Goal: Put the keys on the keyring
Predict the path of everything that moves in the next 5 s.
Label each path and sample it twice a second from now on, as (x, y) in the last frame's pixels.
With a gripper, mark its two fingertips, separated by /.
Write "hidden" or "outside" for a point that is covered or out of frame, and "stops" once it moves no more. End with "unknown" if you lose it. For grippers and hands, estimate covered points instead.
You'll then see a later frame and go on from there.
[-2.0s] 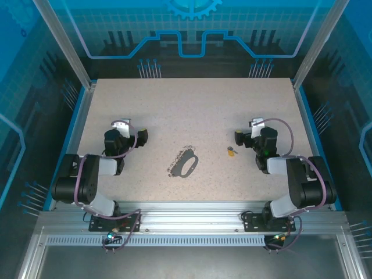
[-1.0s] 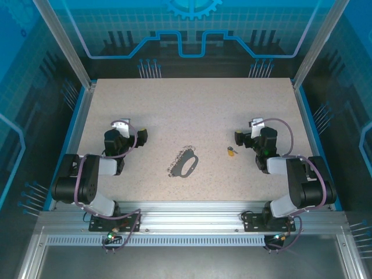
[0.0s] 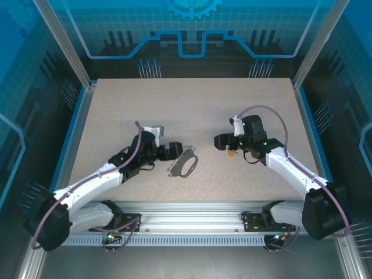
robot's left gripper: (163, 147)/(180, 146) (182, 177)/(199, 179) (175, 172)/(192, 171) (167, 153)/(185, 150) (171, 136)/(188, 134) (166, 146)/(183, 144) stops
robot's right gripper: (216, 140)/(231, 138) (213, 148)/(227, 147) (211, 144)/(224, 144) (204, 146)/(216, 145) (204, 164)/(214, 162) (197, 174)/(205, 171) (189, 166)/(197, 162) (197, 170)/(205, 165) (197, 172)/(202, 167) (196, 167)/(198, 165) (196, 165)/(196, 165)

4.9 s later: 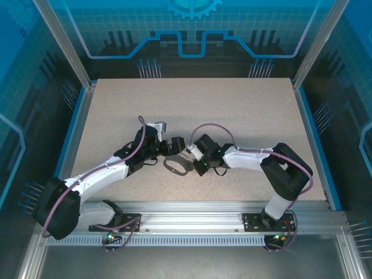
metal key holder plate with rings: (180, 163) (180, 163) (180, 163) (180, 163) (178, 162) (175, 160) (173, 158) stops
robot's left gripper: (167, 144)/(183, 142) (167, 144)/(183, 143) (169, 150)/(184, 149) (170, 155)/(185, 153) (171, 158)/(187, 156) (171, 149)/(186, 146) (174, 142)/(189, 140) (174, 137)/(189, 135) stops
robot's right gripper: (196, 166)/(196, 166) (197, 164)/(201, 161) (194, 169)/(201, 165) (190, 176)/(197, 172) (187, 170)/(193, 168) (191, 150)/(197, 148) (190, 159)/(196, 157) (187, 159)/(193, 158) (186, 160)/(190, 159) (188, 161)/(194, 160) (185, 159)/(190, 157)

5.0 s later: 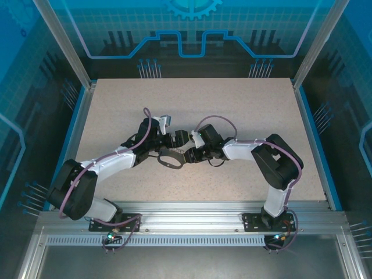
metal key holder plate with rings: (173, 158) (173, 158) (173, 158) (174, 157) (194, 146) (189, 135) (188, 133) (189, 134) stops
robot's left gripper: (173, 138)/(188, 136) (173, 138)/(188, 136) (173, 138)/(187, 136) (172, 138)/(187, 136) (169, 129)/(184, 127) (178, 120)/(187, 121) (188, 119)/(191, 121) (191, 117)/(193, 118) (191, 118)/(193, 119) (192, 119)/(194, 120) (195, 120)/(195, 120)
robot's right gripper: (185, 158)/(190, 157) (186, 161)/(190, 160) (188, 162)/(191, 161) (190, 161)/(190, 161) (193, 135)/(193, 135) (198, 122)/(198, 122) stops

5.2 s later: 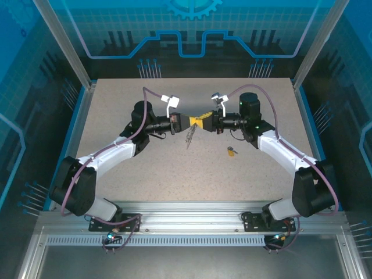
metal key holder plate with rings: (191, 134) (200, 133) (202, 134) (203, 136) (200, 135) (199, 136) (202, 135) (202, 130) stops
robot's left gripper: (196, 120)/(196, 120) (198, 118)/(198, 118) (199, 119)/(199, 119) (200, 121)/(200, 121) (201, 122)/(201, 122) (201, 121)/(201, 122) (197, 114)/(200, 118) (194, 113)/(195, 114) (200, 114)/(201, 115) stops
robot's right gripper: (197, 122)/(198, 120) (210, 119)/(213, 116) (208, 122)/(210, 118) (204, 123)/(205, 120) (203, 121)/(204, 119) (203, 121)/(203, 120) (204, 119)/(204, 119) (207, 115)/(207, 115) (206, 112)/(206, 112) stops

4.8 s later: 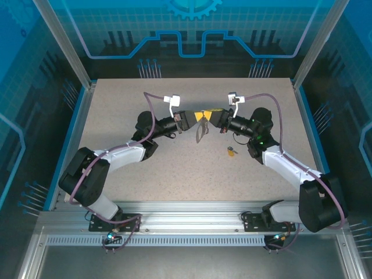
metal key holder plate with rings: (202, 128) (204, 128) (205, 133) (204, 136) (203, 136) (203, 134) (203, 132) (204, 130) (205, 131) stops
robot's left gripper: (202, 114)/(202, 115) (205, 116)/(205, 116) (206, 121)/(206, 121) (205, 123)/(206, 123) (205, 123)/(205, 123) (197, 114)/(200, 117) (200, 112)/(202, 114) (203, 114)/(205, 115) (204, 117)/(205, 118) stops
robot's right gripper: (205, 112)/(205, 112) (217, 109)/(219, 108) (215, 120)/(217, 116) (209, 124)/(211, 120) (207, 122)/(207, 122) (208, 118)/(208, 118) stops

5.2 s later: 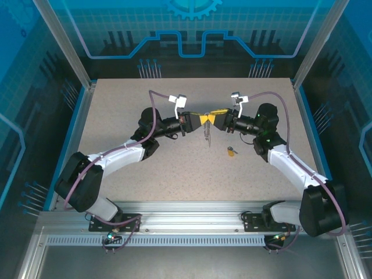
metal key holder plate with rings: (208, 131) (205, 137) (199, 141) stops
key with yellow tag: (232, 151) (232, 151) (232, 151) (232, 151) hidden hidden hidden (218, 145) (218, 145) (225, 142) (224, 132)
robot's left gripper: (207, 118)/(207, 118) (204, 125)/(204, 126) (200, 129)/(200, 129) stops
robot's right gripper: (209, 116)/(211, 114) (229, 123)/(236, 124) (230, 148)/(238, 151) (226, 152)/(233, 154) (212, 138)/(217, 139) (219, 143)/(224, 144) (220, 143)/(224, 143) (222, 144)/(223, 144) (222, 144)/(223, 144) (223, 134)/(224, 134) (224, 126)/(225, 126)

